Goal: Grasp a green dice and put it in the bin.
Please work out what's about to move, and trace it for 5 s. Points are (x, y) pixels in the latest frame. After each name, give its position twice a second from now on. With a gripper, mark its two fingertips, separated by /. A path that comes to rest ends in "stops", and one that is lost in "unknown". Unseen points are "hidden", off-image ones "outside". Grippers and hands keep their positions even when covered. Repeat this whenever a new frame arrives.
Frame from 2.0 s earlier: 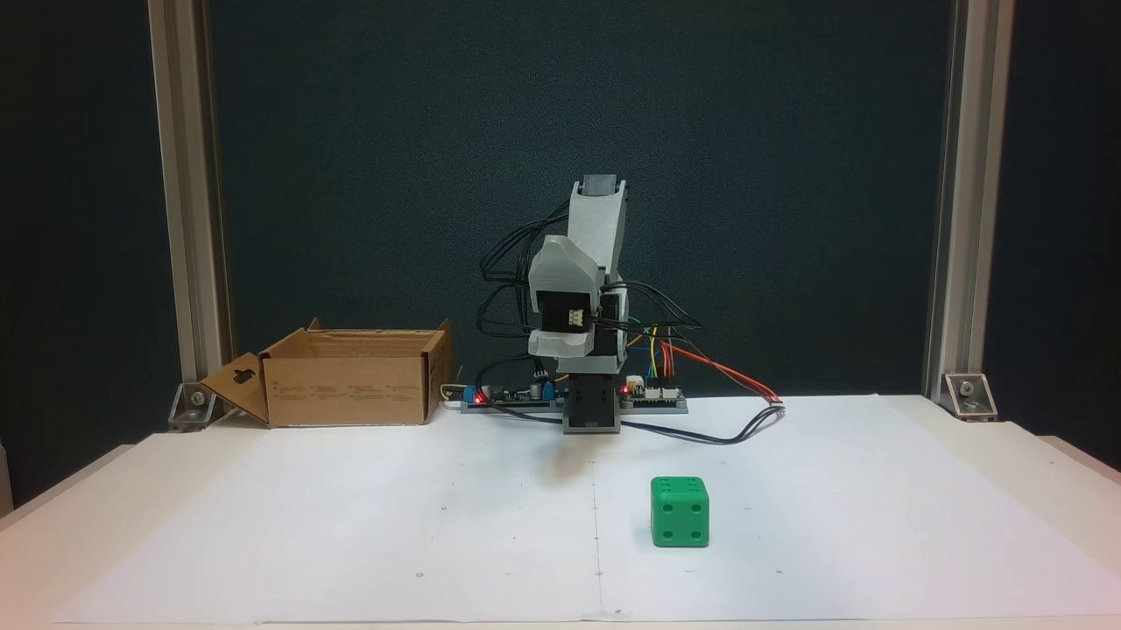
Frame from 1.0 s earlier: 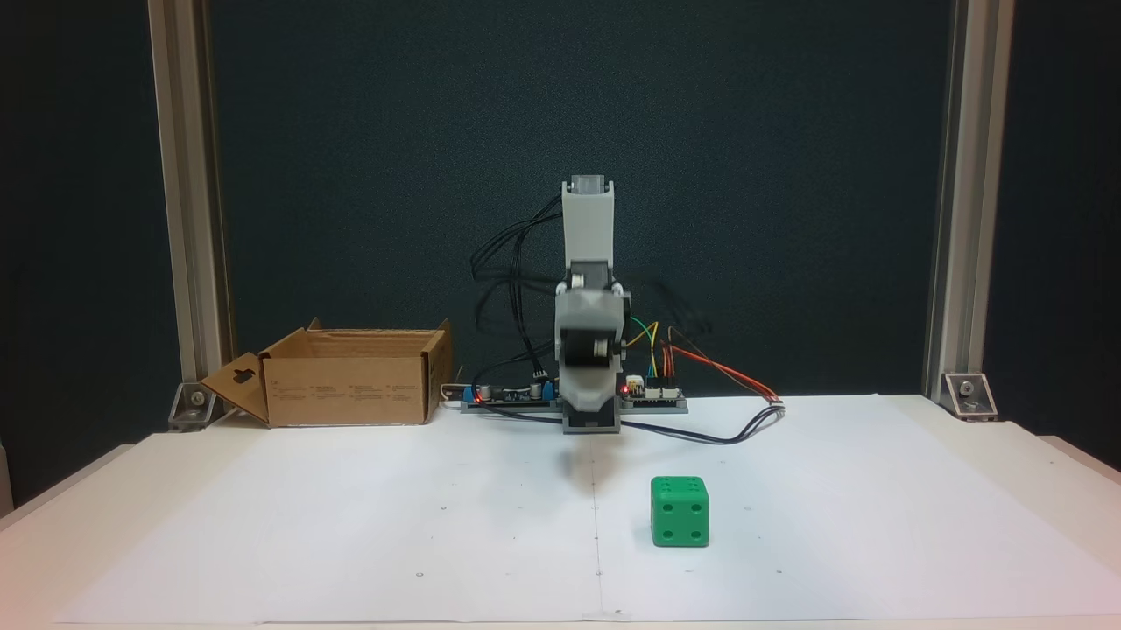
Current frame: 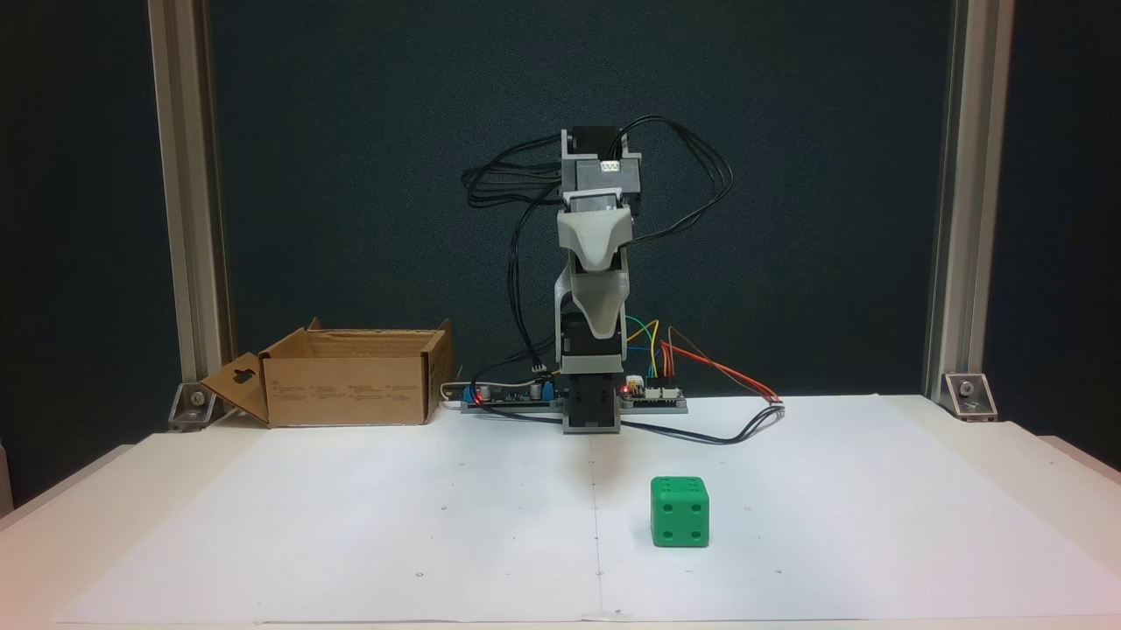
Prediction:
gripper: (606, 260)/(612, 312) (617, 331)/(625, 353) (674, 352)/(672, 367) (692, 408)/(686, 408) (684, 423)/(680, 408) (681, 434)/(679, 420) (690, 451)/(686, 434) (690, 480)/(689, 455) (689, 499)/(688, 470) (683, 517)/(683, 485) (689, 536)/(688, 507)

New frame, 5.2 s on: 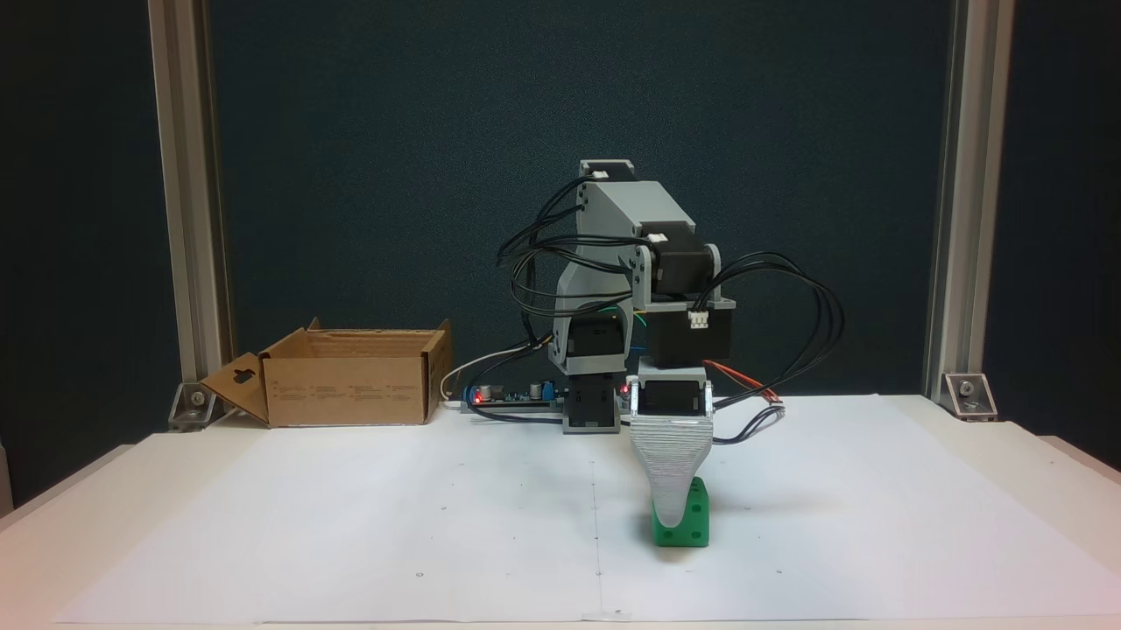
green dice: (680, 511) (680, 511) (680, 511) (677, 506) (670, 399) (580, 313) (439, 286) (372, 308) (357, 352) hidden hidden
gripper: (687, 545)/(687, 514) (689, 565)/(688, 530) (690, 565)/(689, 538) (691, 559)/(690, 541) (693, 436)/(693, 436) (525, 329)/(546, 344) (343, 285)/(373, 299) (340, 326)/(365, 333) (310, 337)/(353, 350) (248, 161)/(284, 215) (484, 138)/(499, 218)

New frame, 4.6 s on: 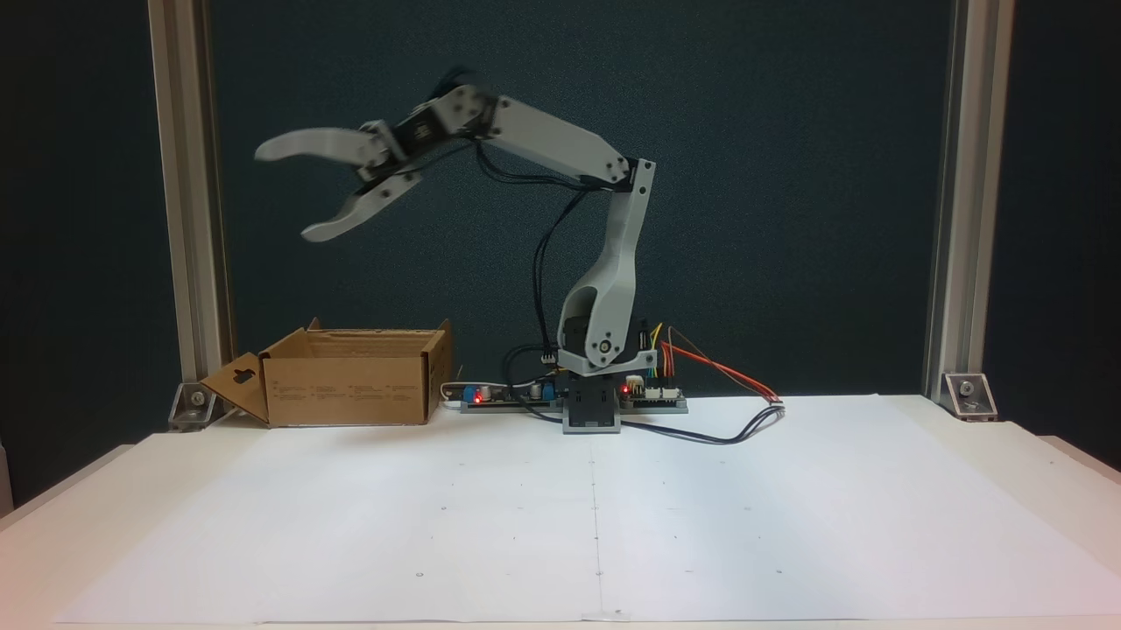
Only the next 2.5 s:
gripper: (256, 135)/(291, 197) (583, 151)/(583, 230) (604, 172)/(602, 253) (596, 252)/(595, 330) stops

